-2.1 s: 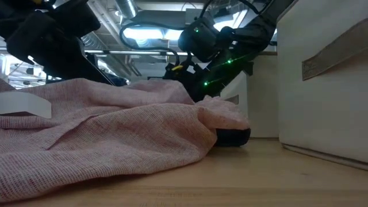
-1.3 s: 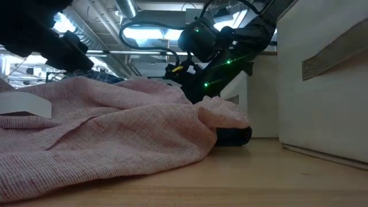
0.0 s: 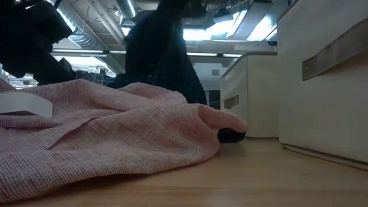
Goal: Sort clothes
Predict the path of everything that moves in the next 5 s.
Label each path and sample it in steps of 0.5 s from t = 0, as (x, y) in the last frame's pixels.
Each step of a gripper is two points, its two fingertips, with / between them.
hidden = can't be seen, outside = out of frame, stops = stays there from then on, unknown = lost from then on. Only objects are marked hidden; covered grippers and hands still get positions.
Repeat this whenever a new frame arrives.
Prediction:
navy dotted shirt: (167, 81) (191, 72) (224, 57) (265, 38) (281, 42) (285, 48) (286, 54) (287, 60) stops
robot's left gripper: (82, 90)/(69, 79) (89, 91)/(78, 80) (91, 89)/(80, 79) (93, 89)/(84, 79) (94, 88)/(85, 78) (95, 88)/(88, 77) (101, 78)/(94, 66) (102, 78)/(95, 68) (101, 82)/(93, 73) (98, 87)/(91, 79) (99, 87)/(91, 79)
robot's right gripper: (165, 13)/(166, 13) outside outside outside outside outside outside outside outside outside/(292, 5) (308, 43)/(314, 49)

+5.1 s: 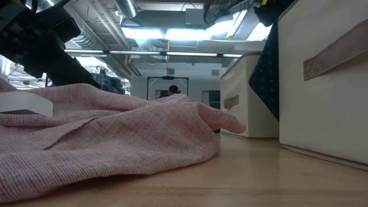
navy dotted shirt: (287, 62) (288, 62) (288, 62) (289, 62) (289, 60) (273, 9) hidden hidden hidden hidden hidden
robot's left gripper: (99, 87)/(91, 79) (99, 86)/(92, 76) (100, 82)/(94, 72) (102, 81)/(96, 70) (103, 79)/(96, 70) (104, 80)/(98, 71) (106, 80)/(101, 71) (107, 78)/(101, 68) (106, 78)/(99, 69) (106, 77)/(100, 67) (114, 56)/(116, 53)
robot's right gripper: (312, 46)/(317, 51) (305, 7)/(305, 9) outside outside (325, 11)/(323, 16) outside outside outside outside outside (173, 13)/(179, 20)

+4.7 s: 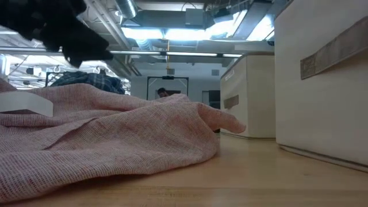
blue plaid shirt: (87, 94) (87, 94) (87, 94) (90, 99) (102, 103) (120, 105) (116, 93) (116, 93) (116, 92) (111, 88) (108, 90)
robot's left gripper: (112, 58)/(107, 47) (110, 69)/(112, 67) (113, 69)/(115, 66) (86, 86)/(93, 83) (91, 122)/(96, 121) (102, 118)/(102, 118) (115, 88)/(114, 87) (115, 86)/(114, 86) (119, 82)/(119, 82) (124, 54)/(124, 53) (125, 51)/(125, 50)
robot's right gripper: outside (154, 41)/(161, 46) (148, 72)/(156, 74) (142, 62)/(150, 66) (138, 79)/(146, 81) (138, 80)/(146, 83) (127, 67)/(139, 74) (121, 71)/(138, 75) (129, 34)/(147, 41) (110, 61)/(130, 58) (104, 64)/(118, 63)

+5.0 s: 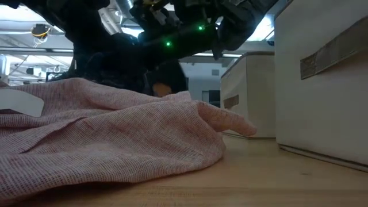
blue plaid shirt: (108, 90) (120, 78) (131, 67) (149, 55) (179, 42) (216, 44) (243, 47) (261, 54) (271, 58) stops
robot's left gripper: (125, 51)/(125, 50) (124, 51)/(124, 47) (102, 37)/(99, 30) (106, 44)/(104, 37) (105, 46)/(103, 40) (105, 46)/(103, 40) (105, 46)/(103, 40) (105, 47)/(103, 40) (108, 62)/(107, 56) (111, 64)/(110, 58) (111, 64)/(110, 59)
robot's right gripper: (104, 64)/(118, 63) (113, 67)/(116, 66) (141, 22)/(144, 22) outside outside outside outside outside outside outside outside

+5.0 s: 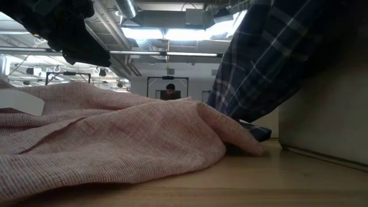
blue plaid shirt: (271, 59) (271, 59) (272, 59) (275, 62) (277, 65) (270, 63) (262, 62) (282, 69) (267, 75) (286, 74) (287, 79)

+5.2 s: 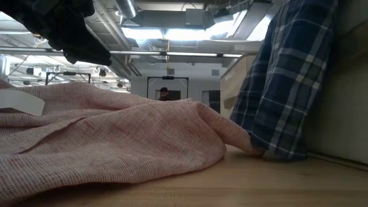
blue plaid shirt: (287, 82) (287, 82) (290, 82) (290, 70) (285, 23) hidden hidden hidden hidden hidden hidden
robot's right gripper: outside outside outside/(322, 19) (331, 10)/(329, 11) outside outside outside outside outside outside outside

